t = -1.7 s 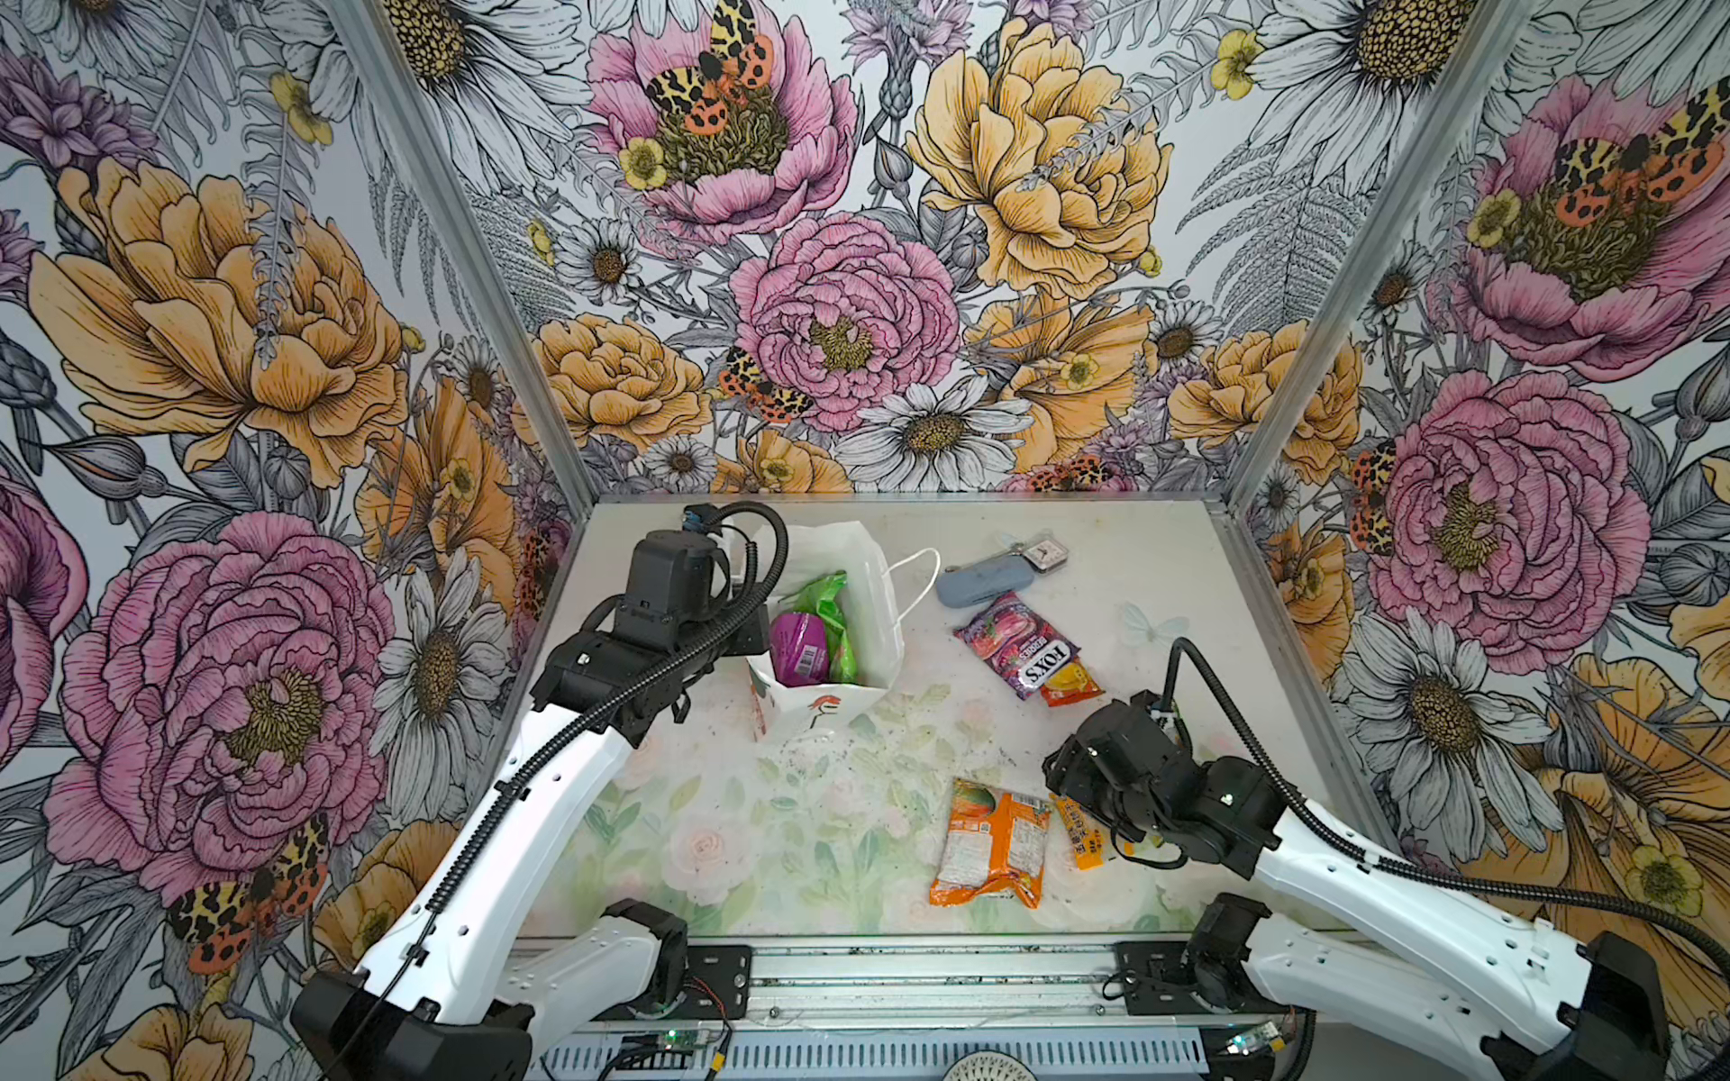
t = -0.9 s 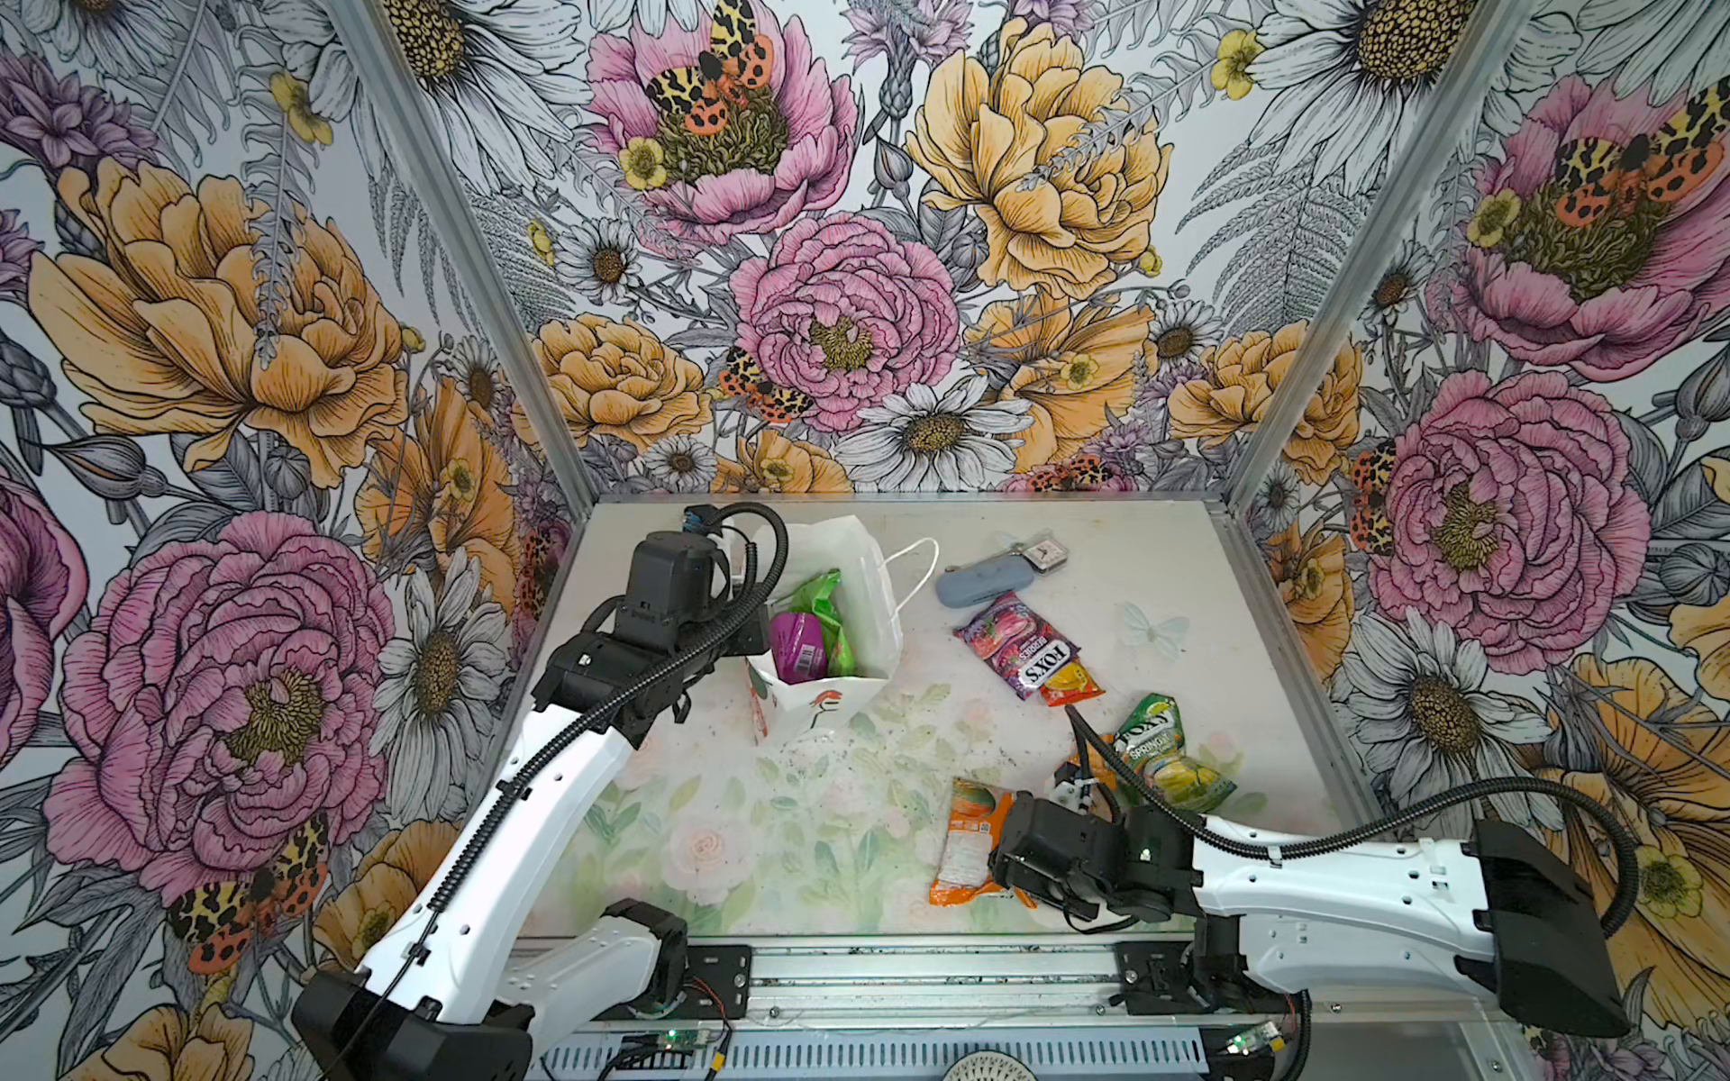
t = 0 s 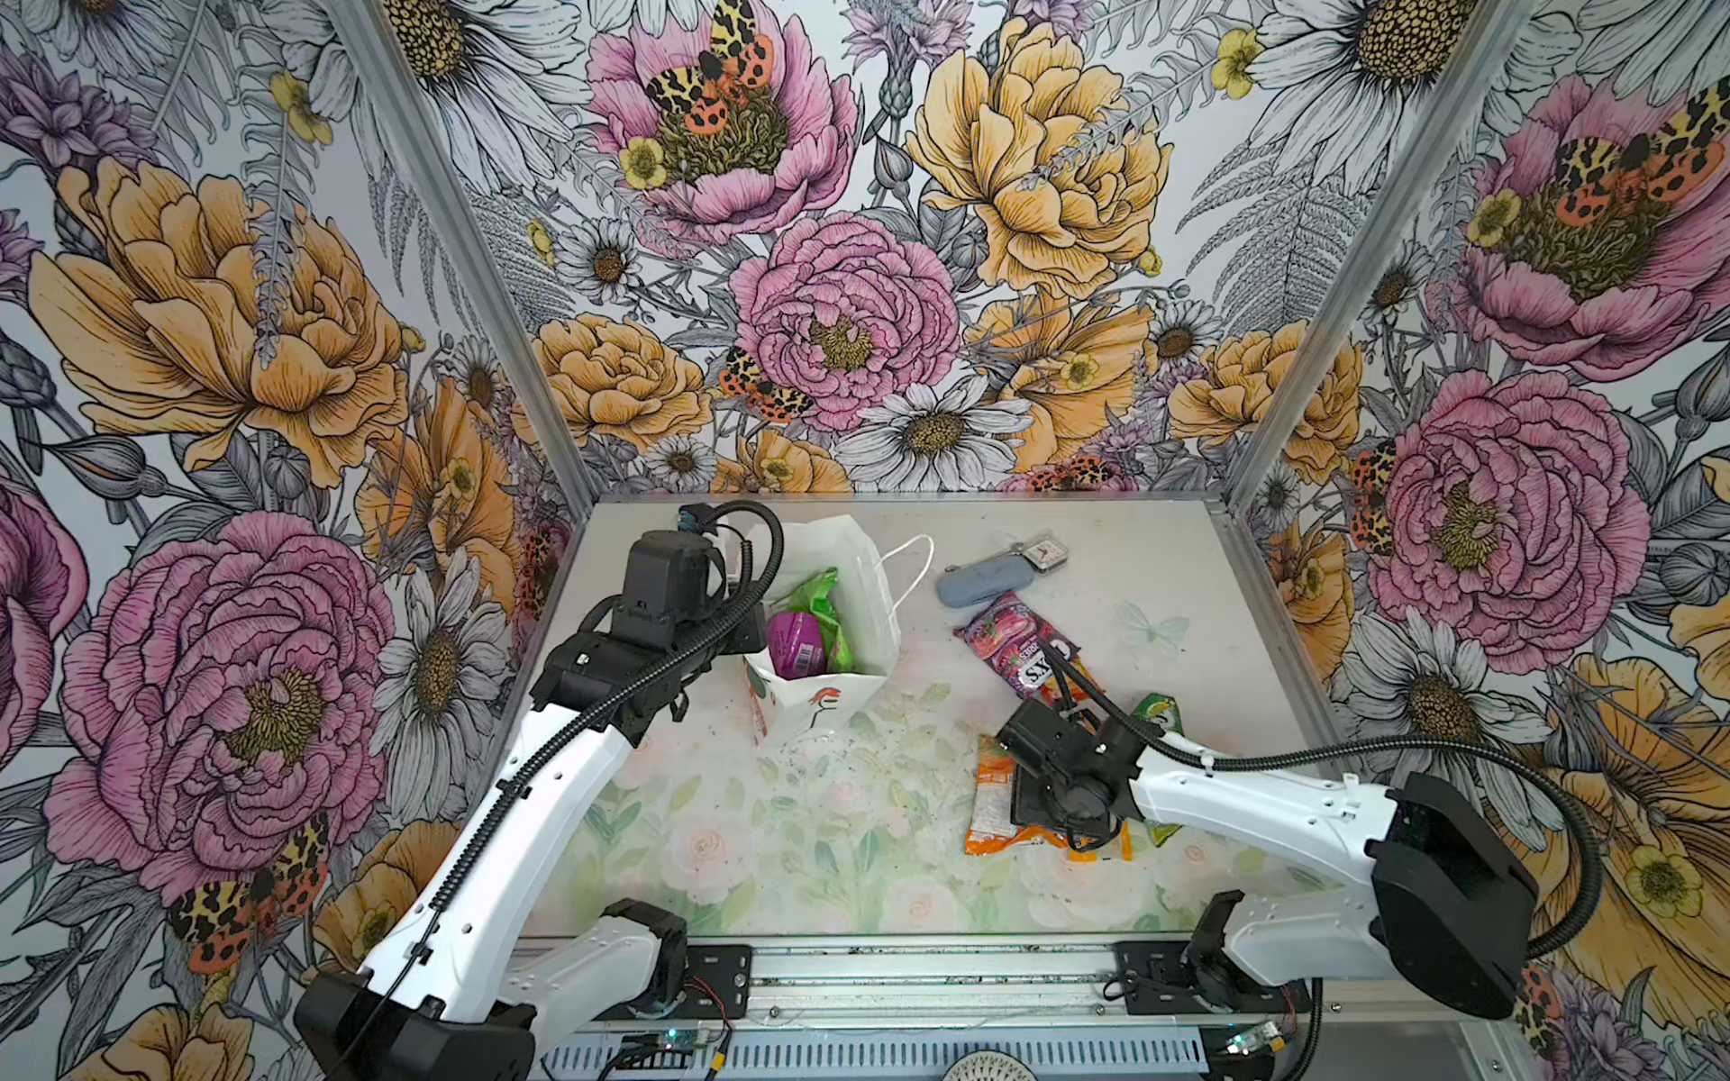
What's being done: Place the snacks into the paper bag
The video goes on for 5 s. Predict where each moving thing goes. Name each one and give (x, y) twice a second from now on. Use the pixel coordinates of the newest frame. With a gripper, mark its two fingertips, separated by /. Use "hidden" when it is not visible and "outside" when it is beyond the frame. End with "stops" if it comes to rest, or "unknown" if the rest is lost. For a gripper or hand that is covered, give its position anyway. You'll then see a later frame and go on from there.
white paper bag: (822, 627) (820, 627) (819, 627) (819, 627) (818, 627) (816, 627) (816, 627) (821, 632) (829, 659) stops
orange and white snack bag: (1022, 800) (1020, 798) (1019, 797) (1022, 797) (1029, 794) (1039, 789) (1052, 784) (1056, 762) (1067, 728) (1071, 676) (1055, 617)
robot's right gripper: (1019, 809)/(1066, 817) (1041, 782)/(1089, 802) (1018, 804)/(1047, 834) (1013, 817)/(1037, 847) (1021, 821)/(1030, 835) (1041, 824)/(1042, 825) (1051, 813)/(1052, 814) (1047, 766)/(1048, 766) (1059, 730)/(1061, 731) (1069, 696)/(1070, 697) (1069, 629)/(1070, 629)

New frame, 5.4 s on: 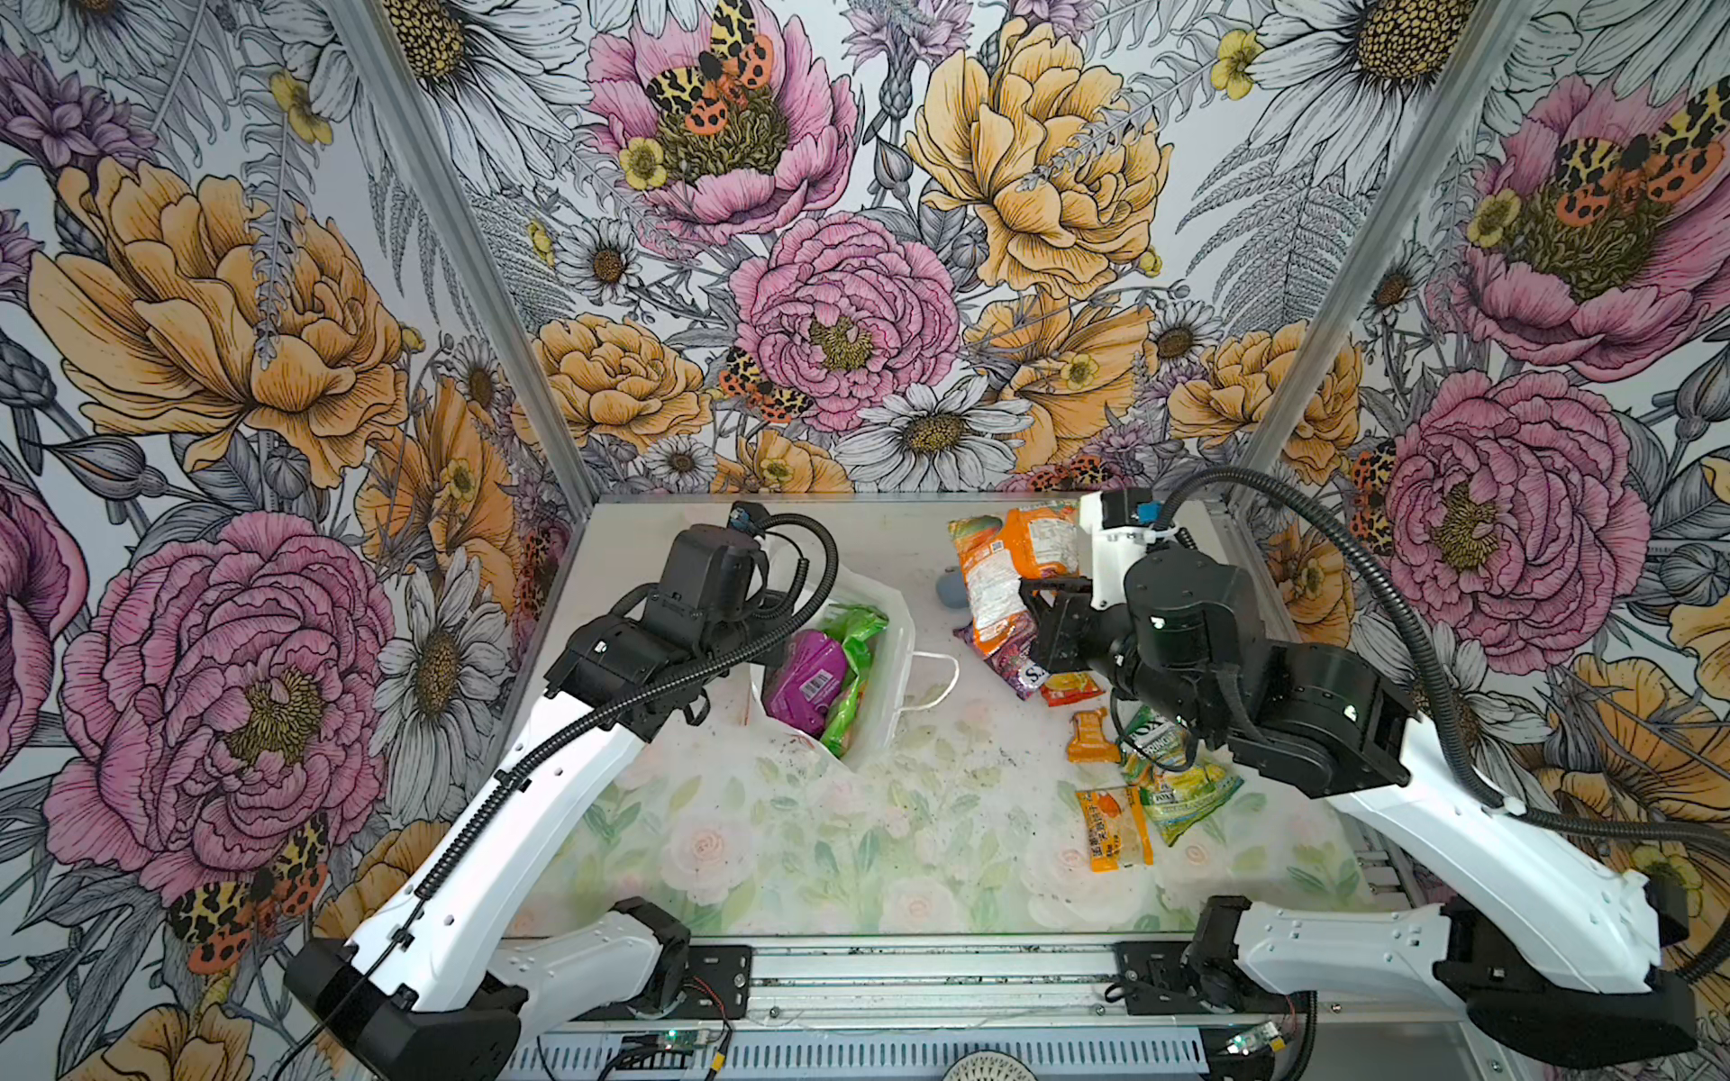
orange and white snack bag: (1016, 576) (920, 603) (870, 656) (847, 677) (842, 673) (839, 668) (835, 663) (823, 659) (811, 654) (805, 649) (799, 642)
robot's left gripper: (772, 605)/(772, 605) (772, 605)/(772, 605) (774, 606)/(774, 606) (790, 606)/(790, 606) (799, 611)/(799, 611) (805, 616)/(805, 616) (809, 614)/(809, 614) (794, 608)/(794, 608) (790, 602)/(790, 602) (790, 602)/(790, 602) (777, 596)/(777, 596)
robot's right gripper: (1022, 586)/(1023, 586) (939, 606)/(940, 606) (882, 668)/(883, 668) (865, 679)/(866, 679) (854, 673)/(856, 672) (855, 652)/(856, 652) (835, 643)/(836, 642) (826, 649)/(827, 648) (813, 651)/(814, 651) (804, 633)/(816, 630) (796, 633)/(817, 629)

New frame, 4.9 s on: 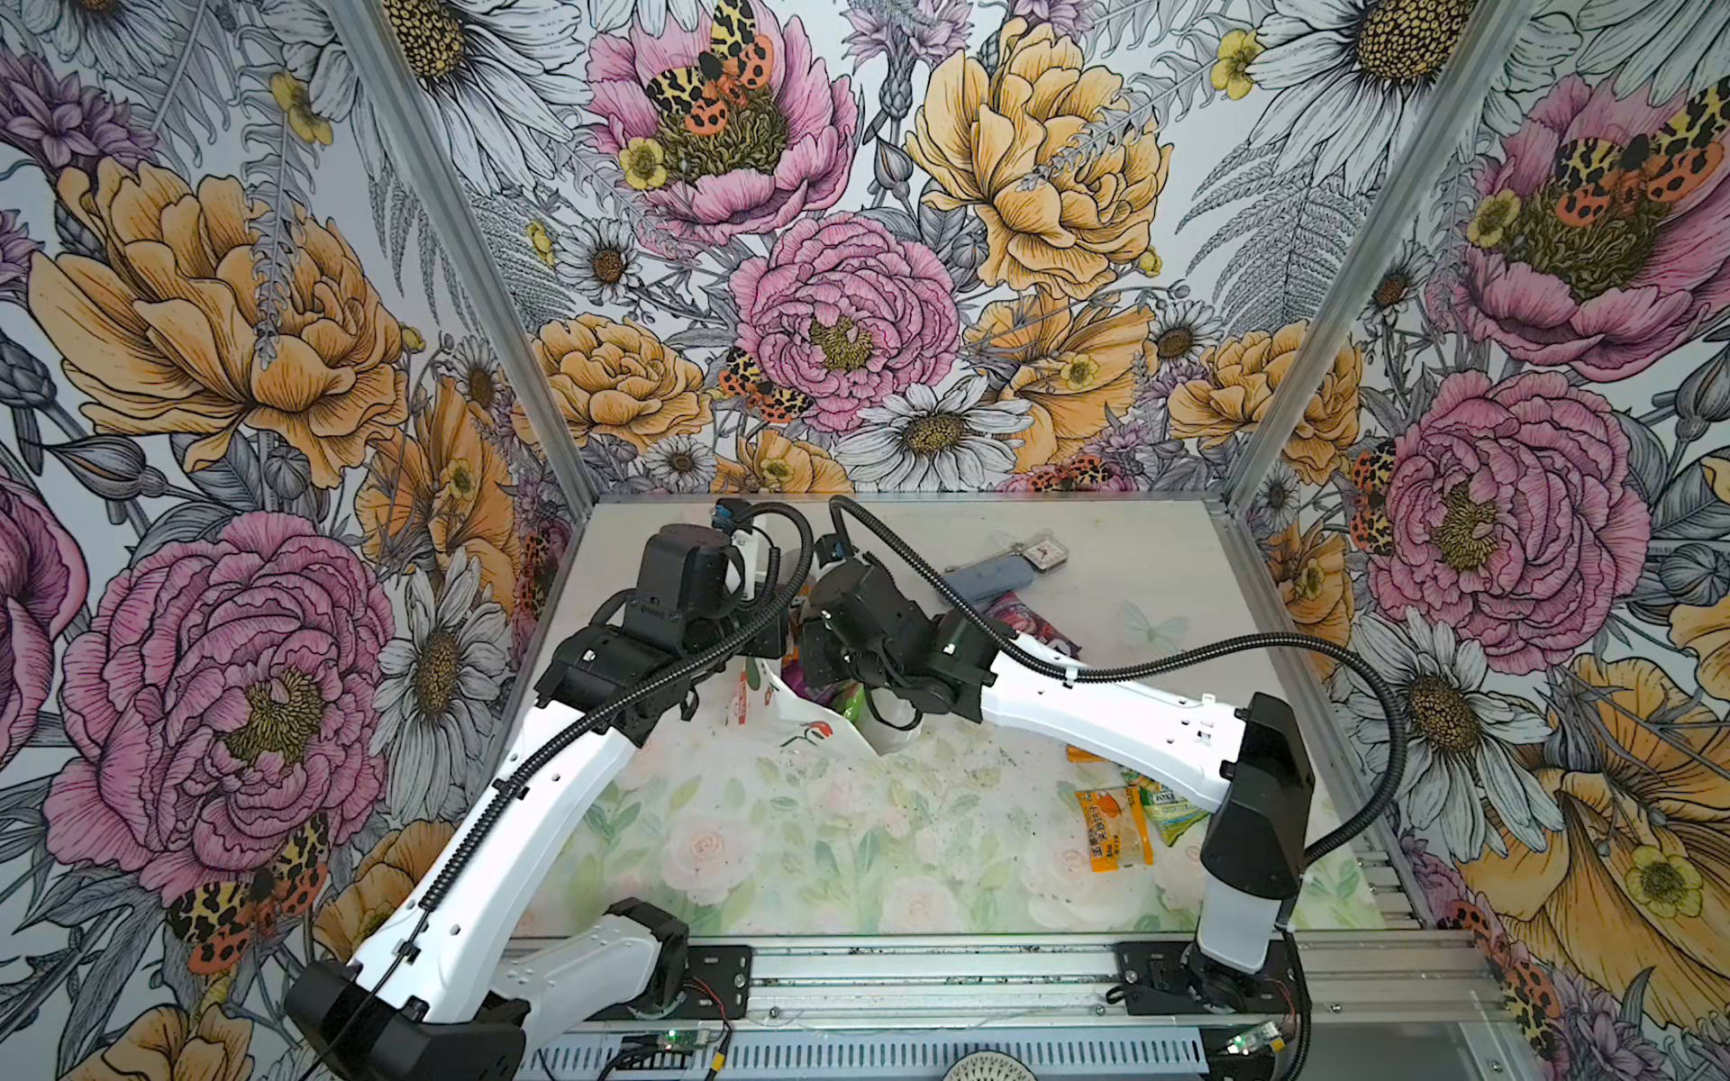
robot's right gripper: (798, 633)/(815, 629) (805, 601)/(840, 595) (905, 592)/(943, 587) (1007, 589)/(1045, 596) (1085, 621)/(1125, 640) (1121, 680)/(1165, 713) (1103, 708)/(1148, 737) (1118, 715)/(1162, 742) (1124, 722)/(1161, 741) (1137, 732)/(1153, 737) (1143, 725)/(1148, 727)

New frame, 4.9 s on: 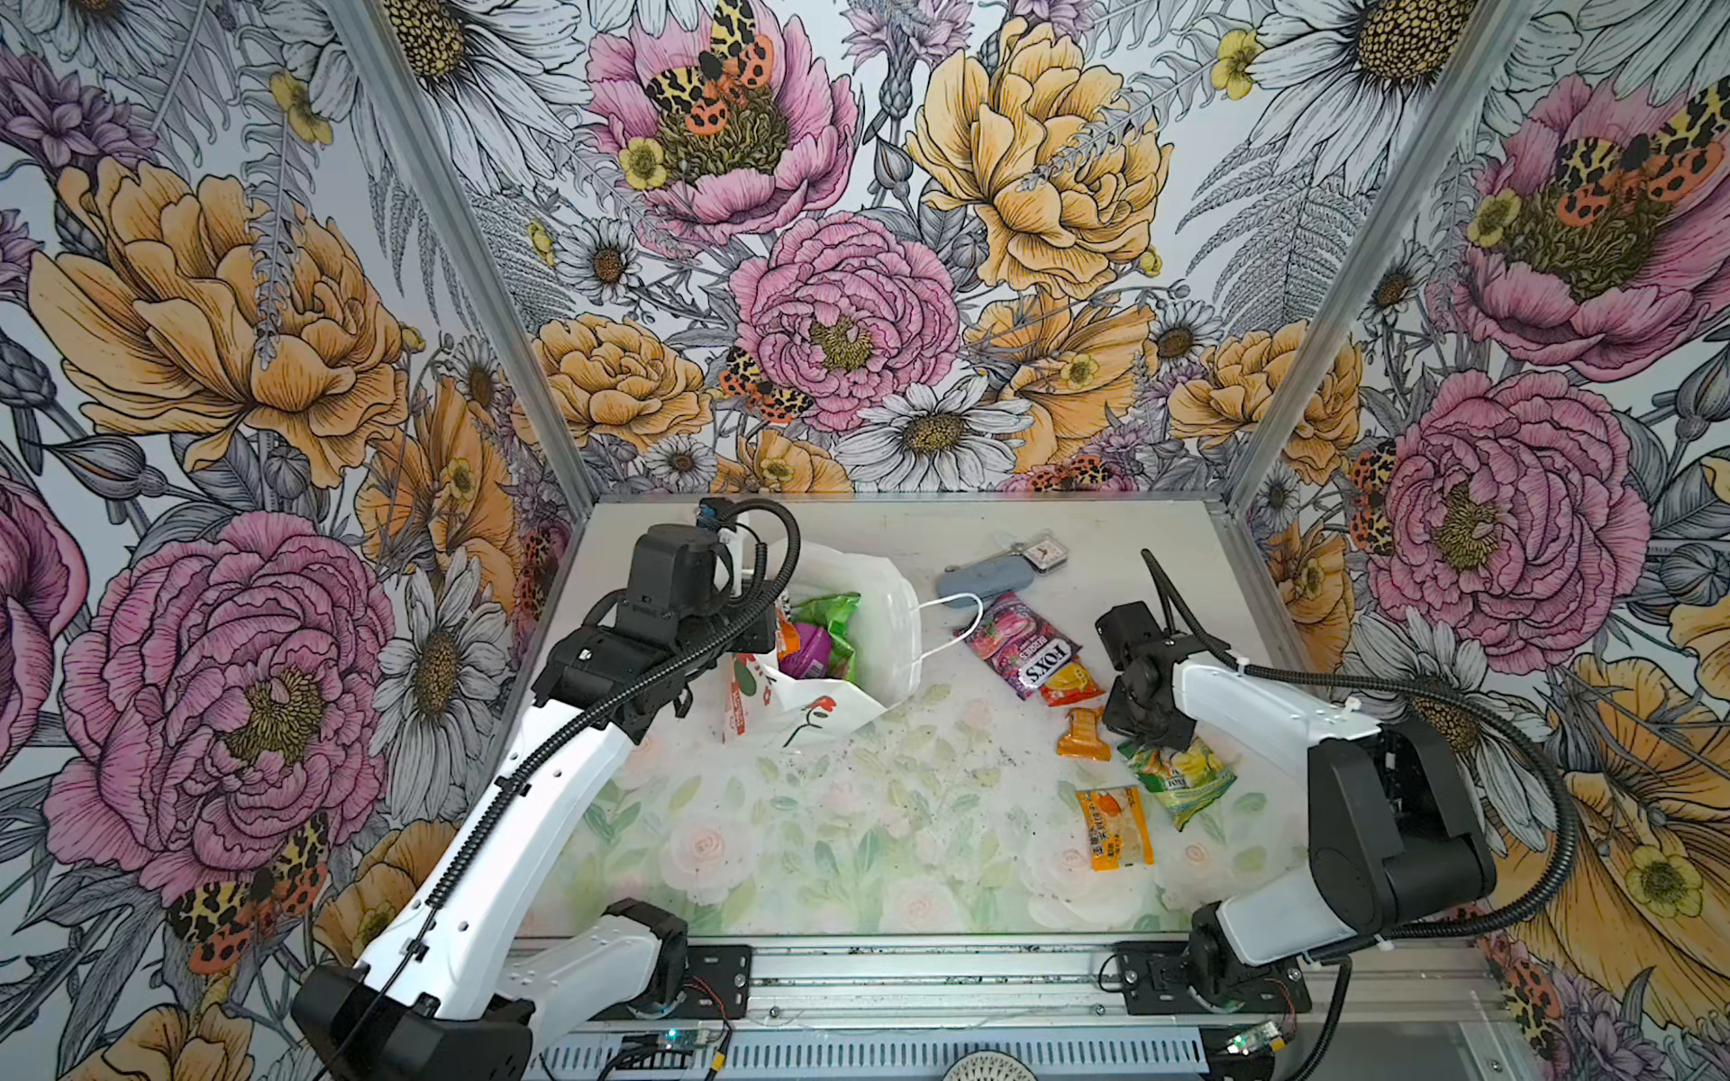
white paper bag: (825, 649) (825, 649) (827, 649) (831, 649) (837, 653) (841, 657) (841, 657) (843, 659) (843, 659) (844, 664) (848, 675)
green Fox's candy bag: (1171, 759) (1149, 722) (1136, 687) (1130, 666) (1119, 640) (1103, 613) (1022, 584) (919, 587) (888, 571) (859, 626) (857, 650)
robot's left gripper: (769, 596)/(769, 596) (770, 596)/(770, 596) (772, 594)/(772, 594) (777, 596)/(777, 596) (782, 599)/(782, 599) (784, 602)/(784, 602) (786, 602)/(786, 602) (789, 604)/(789, 604) (792, 605)/(792, 605) stops
robot's right gripper: (1143, 730)/(1149, 732) (1147, 689)/(1152, 692) (1140, 669)/(1144, 672) (1135, 654)/(1139, 657) (1130, 635)/(1134, 637) (1111, 604)/(1115, 606) (1042, 574)/(1046, 574) (916, 587)/(920, 585) (901, 572)/(905, 569) (864, 638)/(867, 635) (865, 643)/(869, 641)

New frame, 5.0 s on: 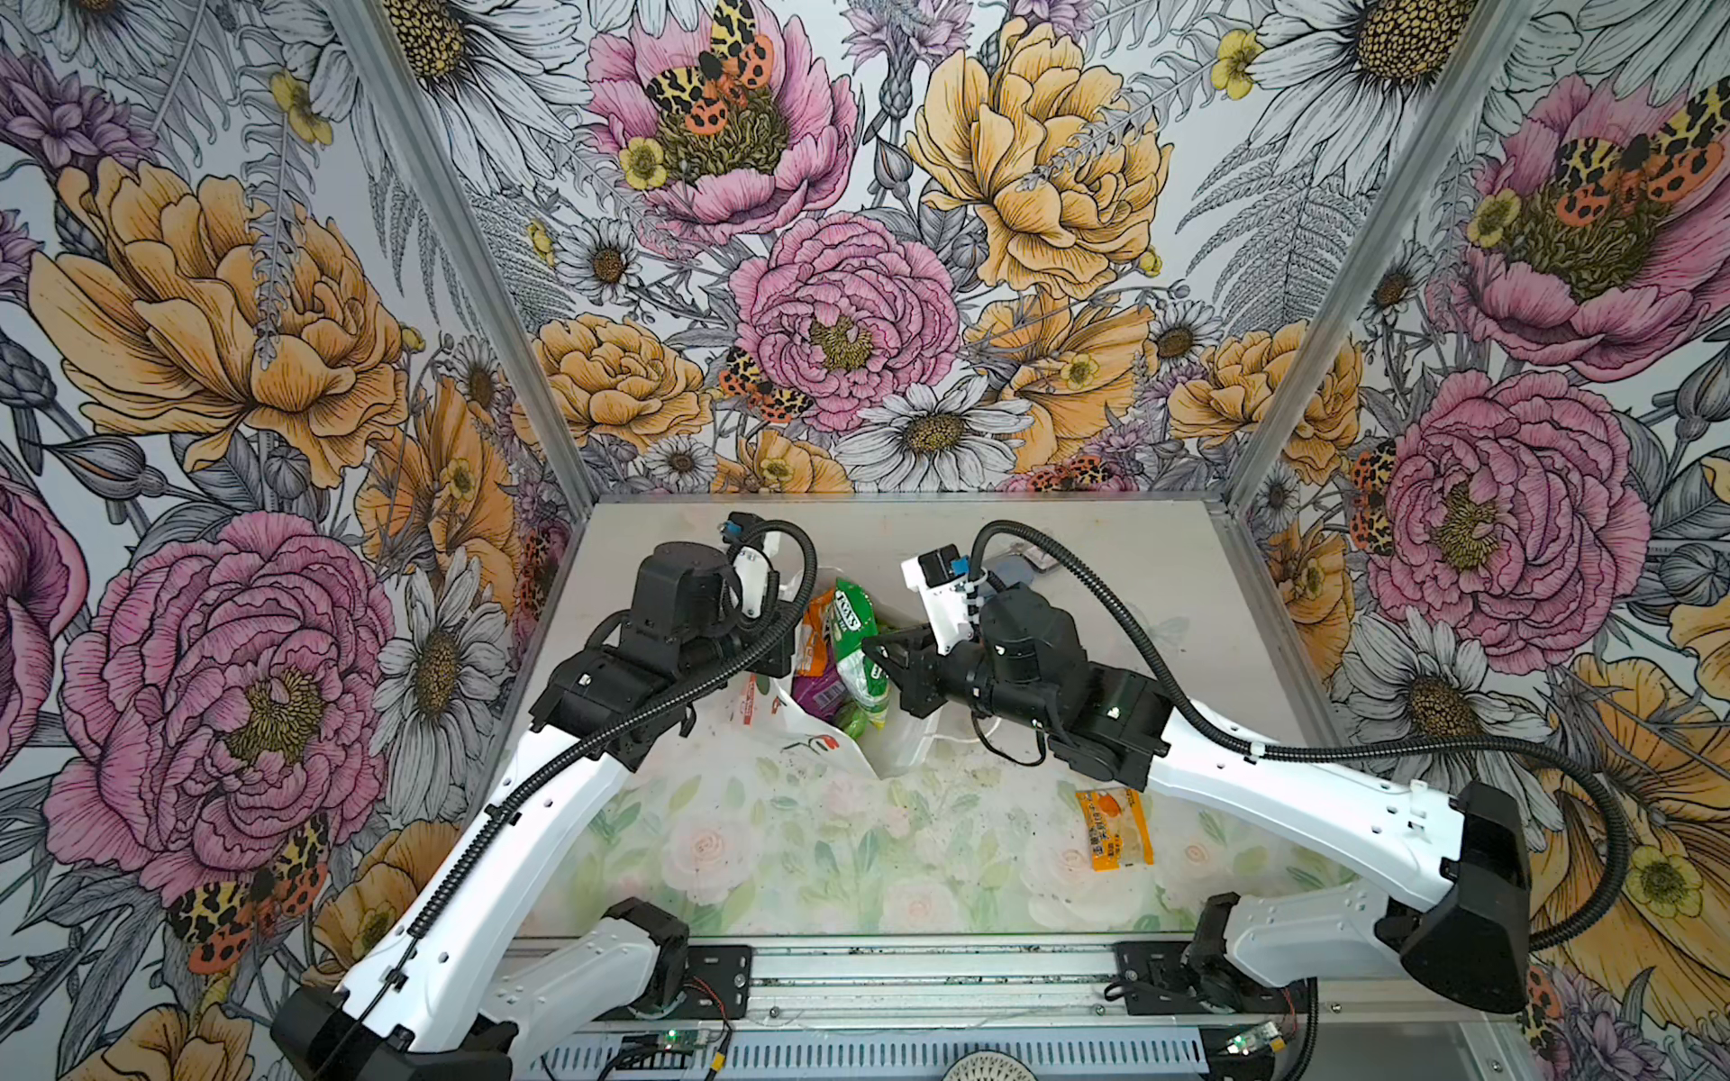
green Fox's candy bag: (857, 651) (839, 635) (817, 627) stops
robot's left gripper: (802, 612)/(802, 612) (803, 612)/(803, 612) (791, 609)/(791, 609) (791, 609)/(791, 609) (781, 607)/(781, 607) (776, 605)/(776, 605) (767, 602)/(767, 602) stops
robot's right gripper: (865, 643)/(869, 641) (848, 625)/(852, 623) (820, 619)/(823, 618) (820, 626)/(824, 626) (788, 617)/(792, 617) (778, 618)/(801, 618) (781, 617)/(815, 616) (824, 573)/(860, 570) (951, 528)/(983, 536) (1069, 552)/(1099, 577) (1050, 623)/(1080, 649)

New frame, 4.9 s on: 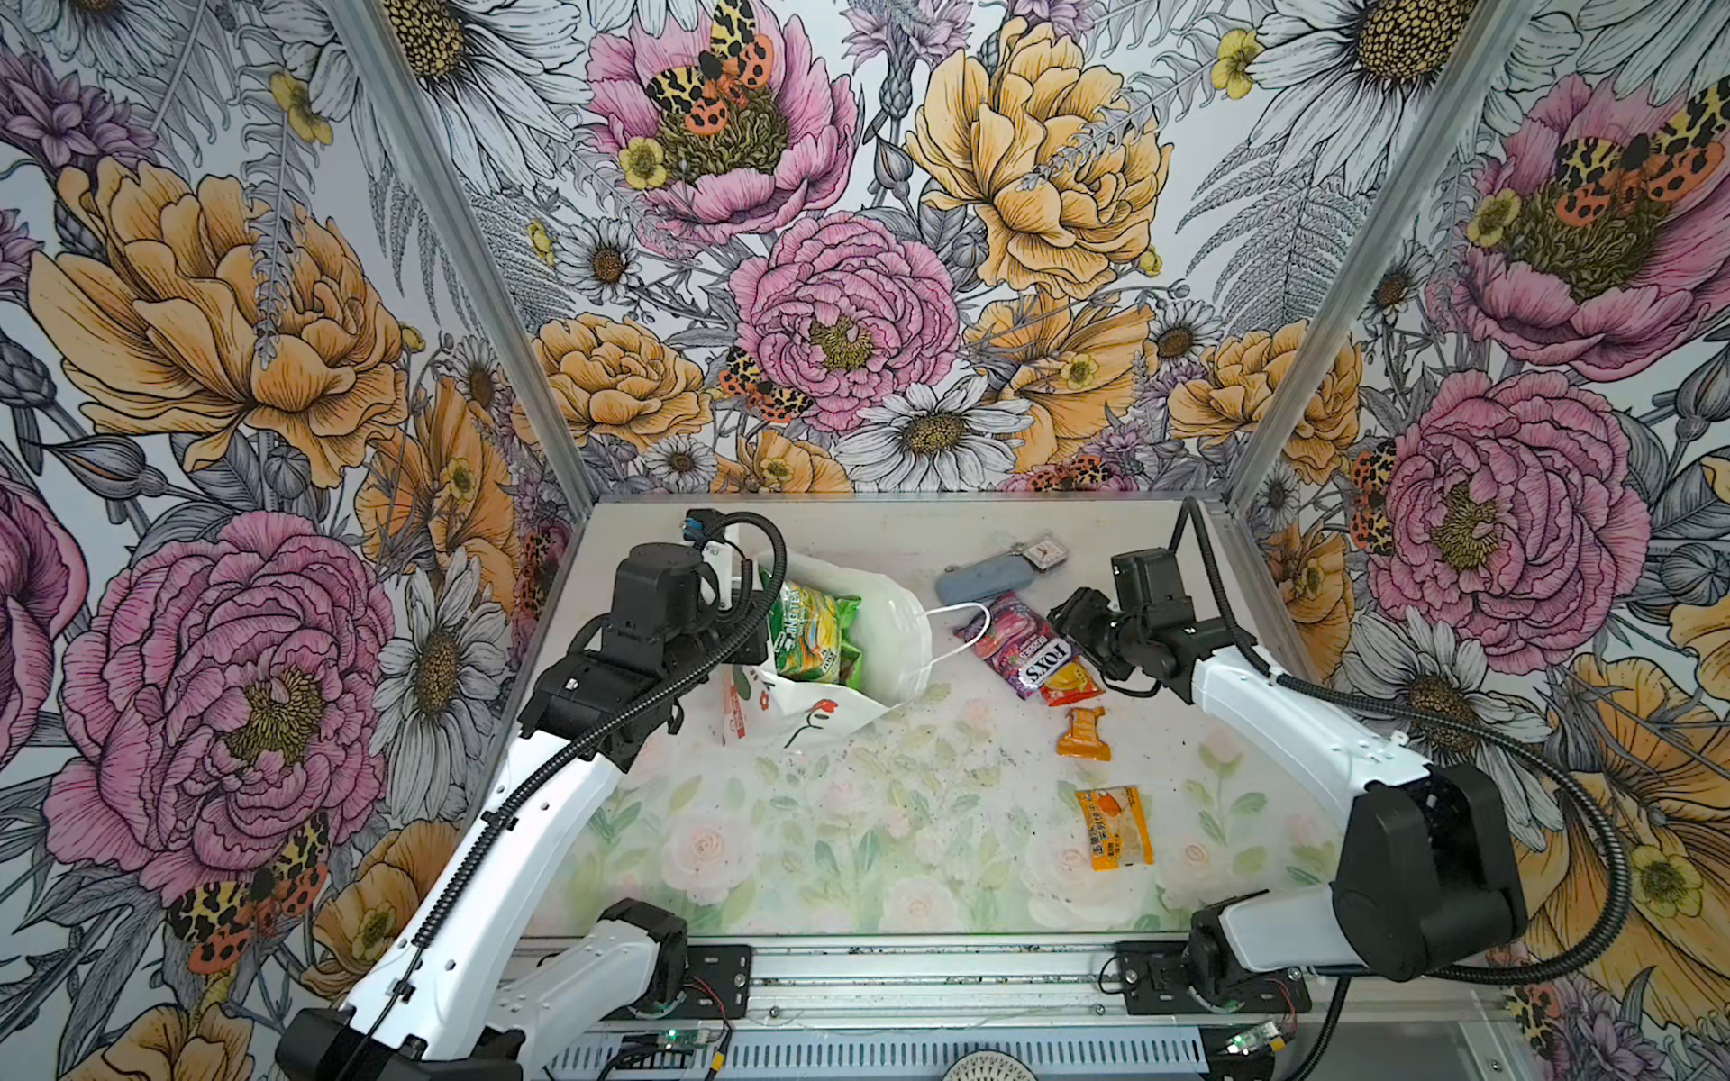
white paper bag: (830, 651) (830, 651) (795, 643) (750, 654) (783, 667) (843, 677) (813, 674) stops
green Fox's candy bag: (808, 632) (808, 632) (768, 624) (743, 629) (800, 645) (848, 674) (805, 652) stops
robot's left gripper: (763, 600)/(763, 600) (763, 601)/(763, 601) (716, 605)/(716, 605) (699, 629)/(699, 629) (795, 635)/(795, 635) (765, 641)/(765, 641) (754, 643)/(754, 643) stops
robot's right gripper: (1052, 616)/(1082, 643) (1049, 628)/(1079, 654) (1048, 641)/(1076, 664) (1050, 640)/(1069, 655) (1047, 638)/(1069, 656) (1050, 647)/(1071, 665) (1046, 643)/(1062, 657) (1041, 645)/(1042, 645) (1054, 622)/(1055, 623) (1041, 620)/(1042, 621) (1044, 609)/(1045, 610)

